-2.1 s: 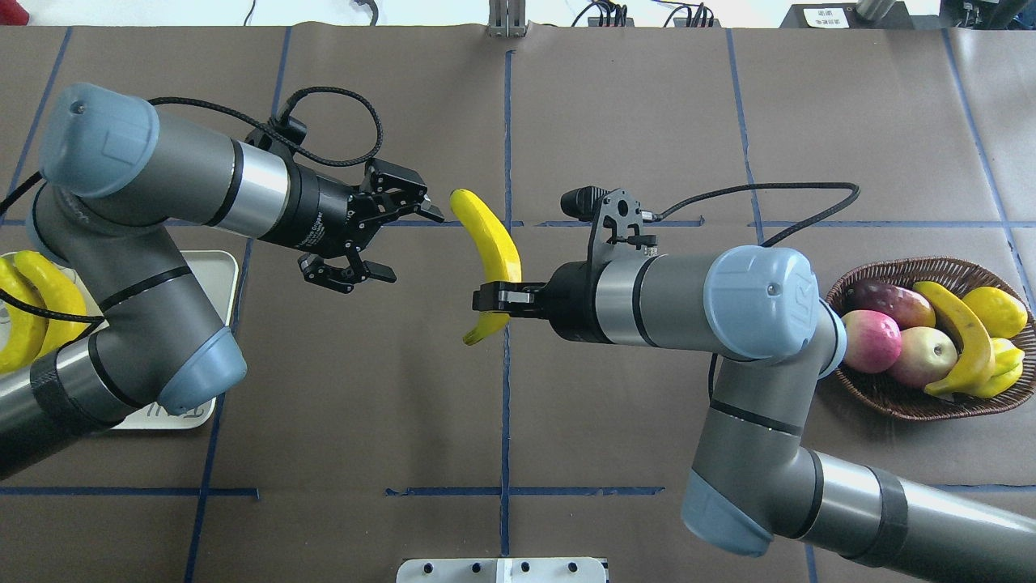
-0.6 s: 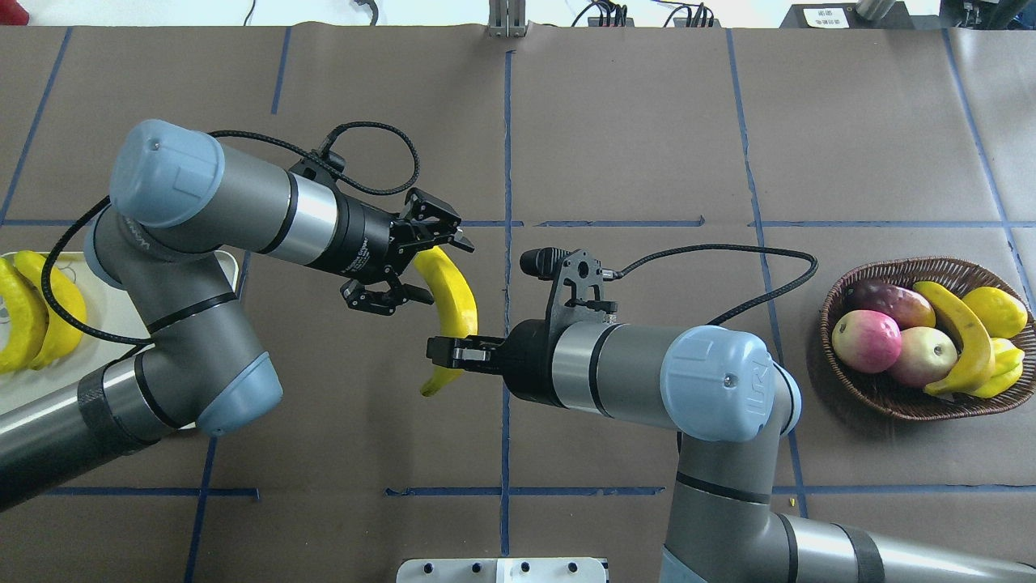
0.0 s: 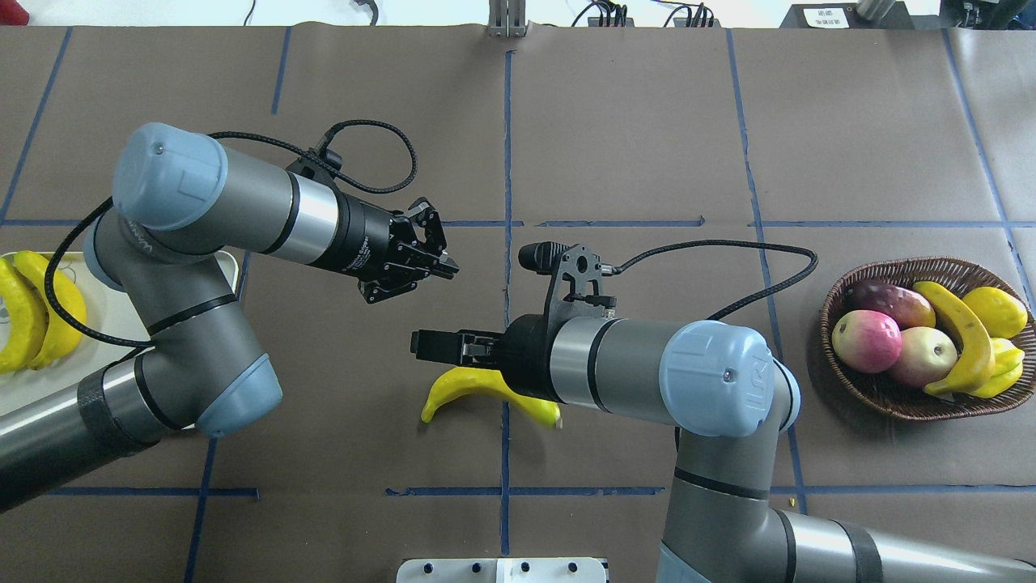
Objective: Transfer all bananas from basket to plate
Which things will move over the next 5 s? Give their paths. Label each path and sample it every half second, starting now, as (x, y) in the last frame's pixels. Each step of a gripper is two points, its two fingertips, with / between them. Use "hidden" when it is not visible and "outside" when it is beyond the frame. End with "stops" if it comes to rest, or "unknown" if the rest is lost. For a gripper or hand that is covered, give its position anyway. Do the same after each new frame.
yellow banana: (487, 390) (494, 449) (494, 449) (494, 449) (494, 449) (494, 449) (489, 452) (401, 408) (246, 339) (119, 288) (118, 294)
robot's left gripper: (449, 274)/(455, 267) (446, 273)/(446, 272) (441, 286)/(447, 278) (412, 323)/(457, 274) (437, 401)/(491, 363) (461, 436)/(514, 410) (477, 432)/(503, 419) (419, 399)/(445, 390) (234, 283)/(263, 278) (118, 253)/(145, 249) (108, 257)/(135, 253)
robot's right gripper: (416, 341)/(475, 345) (424, 331)/(487, 337) (447, 321)/(509, 328) (495, 294)/(556, 305) (588, 279)/(643, 286) (632, 276)/(684, 281) (633, 276)/(685, 281) (636, 274)/(688, 280) (685, 266)/(737, 266) (770, 255)/(821, 248) (859, 265)/(909, 252)

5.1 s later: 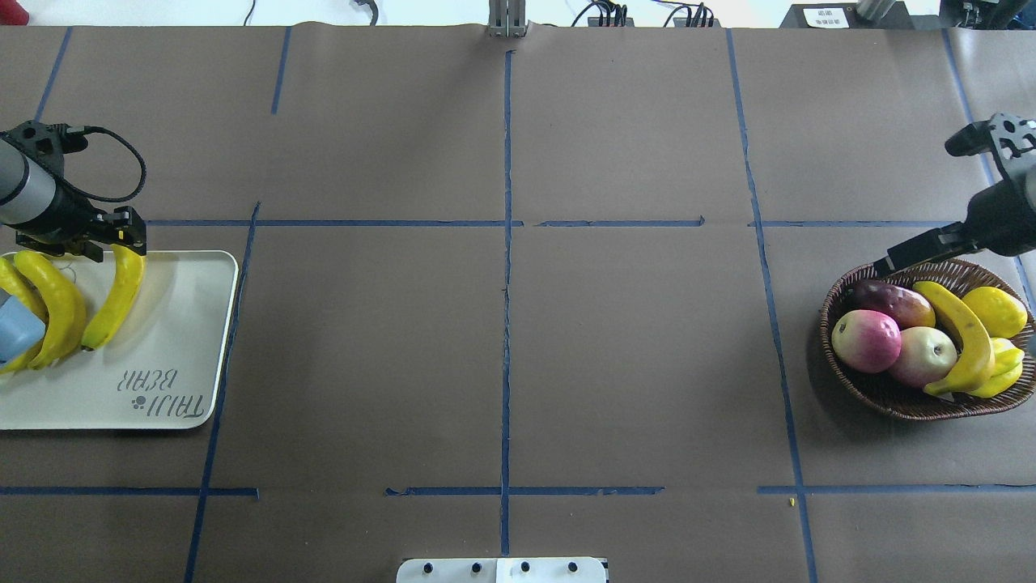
yellow banana: (966, 337) (966, 337) (966, 337) (966, 337) (966, 337) (963, 338) (958, 336) (959, 318) (908, 287) (780, 240) (627, 228)
robot's left gripper: (105, 257)/(137, 252) (82, 247)/(148, 232) (82, 245)/(149, 229) (81, 244)/(149, 228) (83, 243)/(150, 227) (83, 243)/(150, 227) (83, 243)/(150, 227) (84, 243)/(152, 226) (134, 239)/(199, 216) (233, 252)/(296, 222) (315, 253)/(377, 213)
robot's right gripper: (873, 270)/(924, 258) (976, 318)/(1034, 311) (960, 322)/(1015, 332) (955, 338)/(1007, 348) (955, 350)/(1000, 358) (953, 356)/(990, 361) (948, 355)/(979, 358) (954, 338)/(983, 342) (916, 304)/(944, 307) (766, 257)/(793, 256) (619, 241)/(647, 240)

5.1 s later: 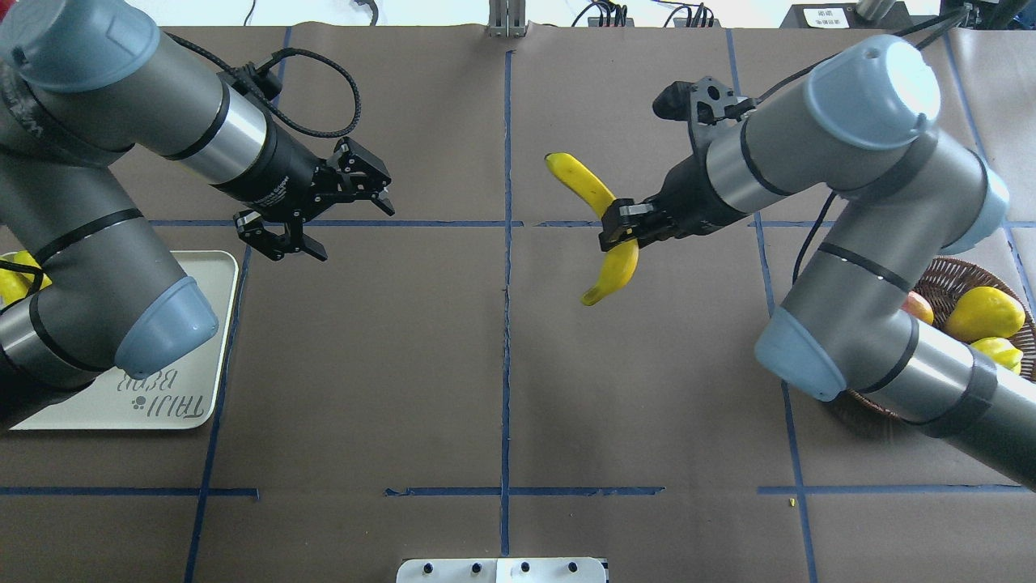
yellow banana: (609, 227) (509, 244) (480, 268) (463, 290) (460, 296) (459, 301) (440, 304) (392, 303) (345, 302) (290, 304) (220, 312)
robot's left gripper: (324, 253)/(385, 212) (380, 246)/(438, 199) (388, 246)/(445, 198) (397, 257)/(453, 211) (413, 269)/(463, 228) (434, 267)/(457, 248) (435, 266)/(454, 250) (428, 265)/(447, 249) (374, 265)/(394, 250) (260, 271)/(281, 261) (169, 284)/(192, 280)
robot's right gripper: (605, 243)/(633, 242) (493, 265)/(525, 264) (469, 293)/(503, 293) (453, 309)/(489, 309) (448, 313)/(484, 312) (447, 313)/(483, 313) (438, 318)/(490, 317) (441, 321)/(514, 319) (529, 306)/(598, 307) (634, 307)/(696, 297) (746, 311)/(802, 289)

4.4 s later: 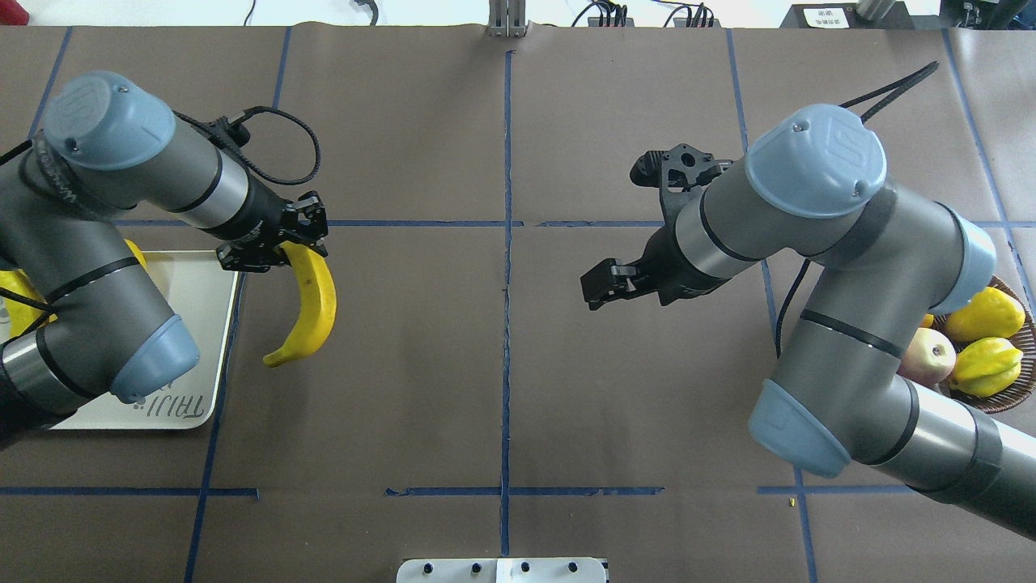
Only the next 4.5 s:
yellow banana: (311, 301) (240, 310) (170, 318) (152, 321) stops
robot's left gripper: (297, 266)/(317, 254) (190, 280)/(212, 275) (149, 290)/(180, 285) (79, 277)/(141, 276) outside outside outside outside stops
robot's right gripper: (599, 304)/(663, 298) (720, 311)/(777, 291) (766, 311)/(821, 287) (813, 299)/(868, 275) (964, 287)/(1012, 254) outside outside outside stops

